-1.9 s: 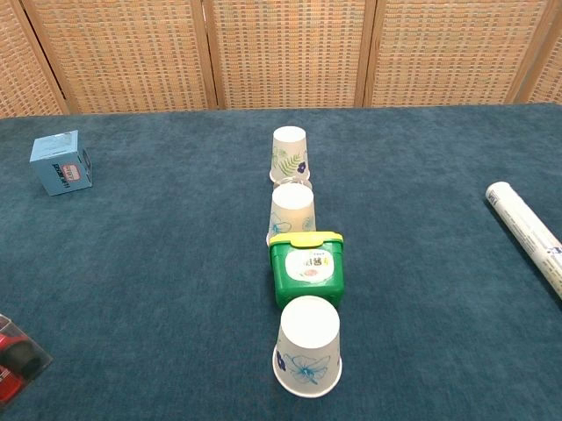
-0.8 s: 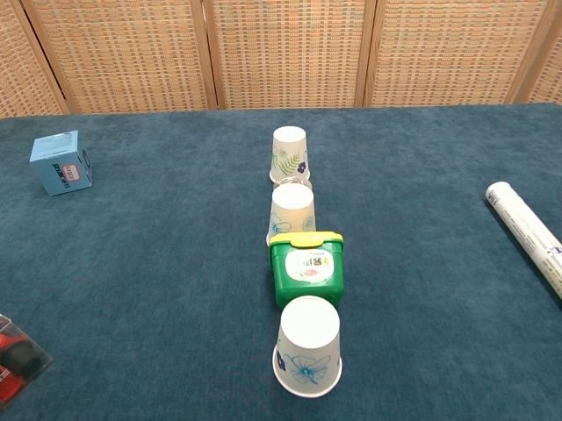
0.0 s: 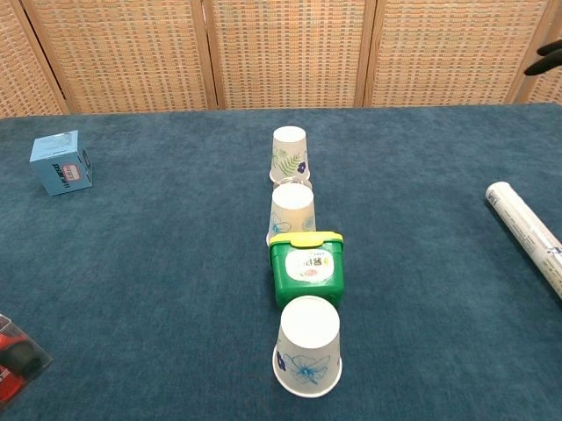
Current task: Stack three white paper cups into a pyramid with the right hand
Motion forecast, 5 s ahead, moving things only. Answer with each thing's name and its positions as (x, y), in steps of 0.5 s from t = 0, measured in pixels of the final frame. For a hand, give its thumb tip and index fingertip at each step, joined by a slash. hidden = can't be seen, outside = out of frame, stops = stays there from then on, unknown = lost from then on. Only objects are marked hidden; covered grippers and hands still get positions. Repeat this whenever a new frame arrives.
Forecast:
right robot hand: (560, 180)/(525, 73) (462, 177)/(403, 69) (421, 210)/(355, 92) (371, 287)/(302, 184) (340, 314)/(282, 228) (348, 328)/(295, 249) (368, 348)/(310, 268) (366, 356)/(305, 274) (352, 364)/(291, 280) (340, 369)/(283, 287) (334, 370)/(294, 303)

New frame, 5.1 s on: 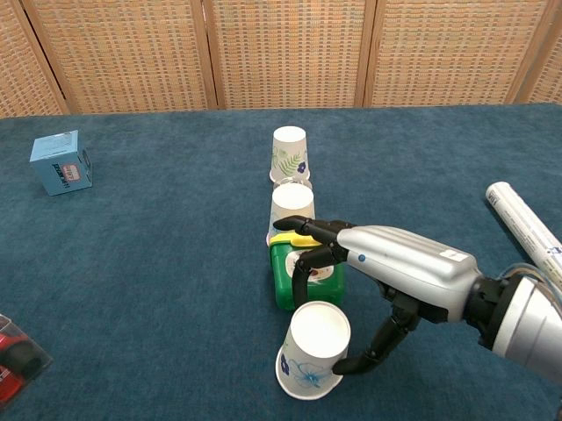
white paper cup with blue flower: (313, 351) (335, 321) (374, 299) (396, 263) (396, 212) (381, 201) (367, 207) (357, 214) (352, 220) stops
right robot hand: (334, 369)/(301, 309) (355, 339)/(324, 281) (405, 309)/(375, 255) (424, 272)/(397, 222) (419, 220)/(396, 175) (402, 207)/(379, 165) (385, 213)/(363, 173) (375, 219)/(349, 176) (376, 227)/(340, 174) (421, 196)/(379, 135) (405, 151)/(364, 86)

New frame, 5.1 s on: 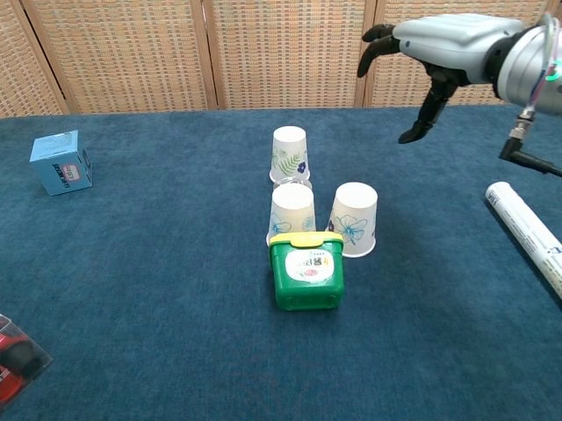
white paper cup with green fern: (290, 156) (290, 156) (290, 156) (290, 156) (290, 156) (290, 156) (295, 160) (302, 162) (307, 160) (309, 139) (325, 115)
right robot hand: (400, 141)/(359, 76) (333, 132)/(299, 73) (312, 134)/(282, 83) (306, 147)/(279, 101) (301, 157)/(276, 116) (299, 168)/(276, 132) (300, 168)/(281, 136) (306, 169)/(289, 137) (312, 172)/(294, 136) (317, 150)/(295, 116) (334, 128)/(312, 91)

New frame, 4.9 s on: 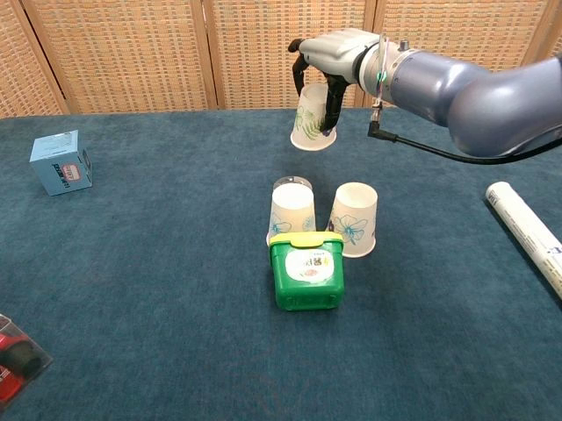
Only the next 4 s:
white paper cup with green fern: (314, 118) (368, 101) (405, 126) (349, 159) (336, 165) (330, 170) stops
right robot hand: (323, 131)/(301, 96) (378, 116)/(353, 74) (416, 144)/(389, 99) (361, 177)/(333, 132) (346, 182)/(319, 139) (342, 187)/(314, 141) (345, 184)/(312, 132) (424, 155)/(372, 74) (521, 30)/(471, 12)

